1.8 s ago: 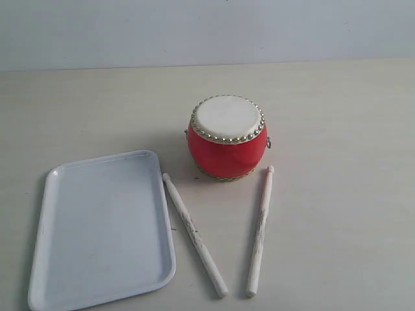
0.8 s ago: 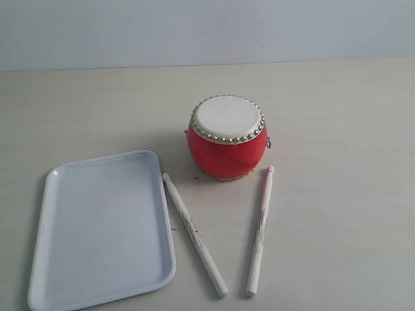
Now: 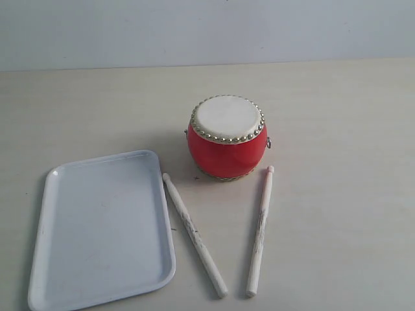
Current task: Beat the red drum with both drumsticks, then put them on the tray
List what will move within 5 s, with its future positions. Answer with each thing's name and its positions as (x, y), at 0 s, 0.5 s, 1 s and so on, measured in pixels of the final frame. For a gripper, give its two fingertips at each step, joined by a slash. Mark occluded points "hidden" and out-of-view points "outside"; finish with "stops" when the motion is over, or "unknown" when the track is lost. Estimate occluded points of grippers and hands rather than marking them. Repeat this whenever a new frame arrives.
robot's left gripper: outside outside outside (48, 30)/(49, 30) (134, 124)/(135, 124) (153, 186)/(153, 186) (215, 202)/(215, 201) (226, 183)/(226, 183) (235, 168)/(235, 167) (188, 227)/(197, 217) (195, 254)/(215, 232)

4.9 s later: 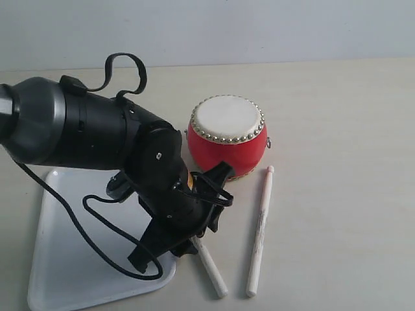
white plastic tray: (102, 229) (102, 229) (84, 235) (71, 238) stops
white drumstick: (195, 236) (195, 236) (196, 233) (192, 222) (186, 206) (177, 184) (166, 153) (164, 130) (139, 102) (110, 105) (91, 133)
robot's left gripper: (193, 251)/(214, 229) (190, 260)/(211, 239) (198, 254)/(211, 242) (203, 249)/(213, 241) (199, 238)/(209, 231) (177, 195)/(189, 188) (160, 169)/(173, 162) (154, 143)/(168, 146) (131, 132)/(143, 139) (59, 110)/(74, 118) (75, 154)/(88, 162)

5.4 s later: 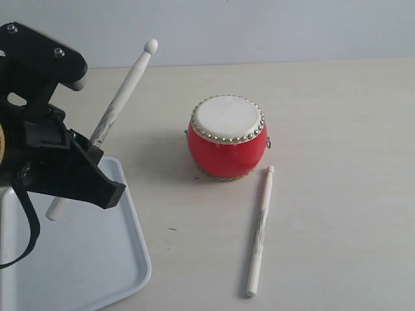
red drum: (228, 137) (228, 137) (228, 137) (228, 137) (220, 136) (203, 134) (197, 135) stops
white drumstick: (101, 130) (103, 130) (104, 130) (104, 130) (104, 130) (104, 130) (105, 128) (111, 115) (119, 86) (115, 87) (101, 94)
white drumstick: (261, 232) (261, 232) (261, 232) (261, 232) (263, 231) (272, 229) (284, 213) (292, 145) (299, 90) (305, 117) (286, 122)
robot's left gripper: (85, 152)/(99, 159) (87, 152)/(101, 160) (87, 152)/(101, 160) (87, 152)/(101, 160) (88, 153)/(101, 160) (88, 153)/(101, 161) (88, 153)/(101, 161) (91, 139)/(104, 148) (93, 94)/(101, 109) (84, 98)/(89, 111) (87, 105)/(92, 117)
robot's right gripper: outside (277, 150)/(281, 149) (254, 205)/(286, 198) (245, 217)/(273, 212) (247, 221)/(271, 217) (261, 220)/(270, 217) (275, 217)/(285, 213) (274, 125)/(285, 120) (282, 90)/(290, 81) (291, 121)/(297, 112) (272, 118)/(278, 110)

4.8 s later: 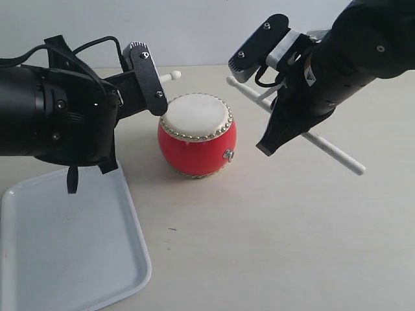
white drumstick: (104, 95) (97, 93) (103, 121) (105, 136) (101, 133) (93, 119) (89, 101) (112, 122) (97, 140) (62, 93) (16, 84)
white drumstick: (296, 126) (271, 117) (278, 113) (280, 112) (276, 114) (271, 130) (267, 150) (268, 106) (262, 105) (229, 128) (157, 127)
robot's left gripper: (87, 102)/(92, 115) (79, 103)/(85, 116) (94, 114)/(97, 126) (85, 122)/(88, 134) (99, 130)/(102, 141) (70, 105)/(74, 117) (62, 98)/(68, 111) (107, 133)/(111, 144) (78, 130)/(81, 141) (33, 84)/(42, 97) (14, 98)/(29, 103)
robot's right gripper: (279, 124)/(286, 115) (254, 117)/(261, 108) (261, 113)/(267, 104) (266, 129)/(273, 121) (264, 113)/(271, 105) (259, 135)/(266, 127) (257, 161)/(264, 154) (258, 91)/(266, 83) (253, 123)/(260, 115) (245, 153)/(251, 146) (136, 133)/(145, 129)

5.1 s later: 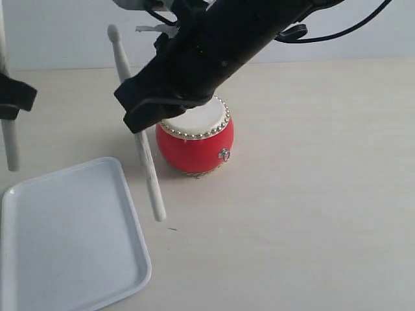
white drumstick: (5, 87) (30, 137) (49, 173) (61, 203) (65, 211) (66, 211) (67, 211) (64, 213) stops
white drumstick: (137, 124) (120, 148) (111, 173) (117, 197) (119, 207) (117, 211) (104, 225) (117, 222) (126, 218) stops
robot's left gripper: (4, 109)/(19, 112) (40, 174)/(50, 173) (52, 196)/(62, 194) (56, 221)/(66, 219) (59, 224)/(69, 221) (60, 224)/(70, 221) (60, 224)/(70, 222) (54, 228)/(80, 222) (47, 164)/(55, 163) outside outside
robot's right gripper: (127, 125)/(137, 121) (113, 136)/(123, 134) (99, 171)/(108, 170) (108, 187)/(116, 186) (110, 196)/(118, 196) (110, 198)/(120, 197) (109, 202)/(125, 200) (108, 204)/(124, 202) (72, 149)/(77, 149) (96, 6)/(96, 6) outside

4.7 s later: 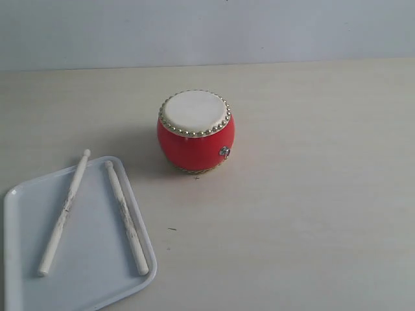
robot's left gripper: outside outside outside outside (18, 232)/(18, 232) (19, 233)/(19, 234) outside outside outside outside outside
robot's right gripper: outside outside outside outside (396, 201)/(396, 200) (393, 205)/(393, 204) stops

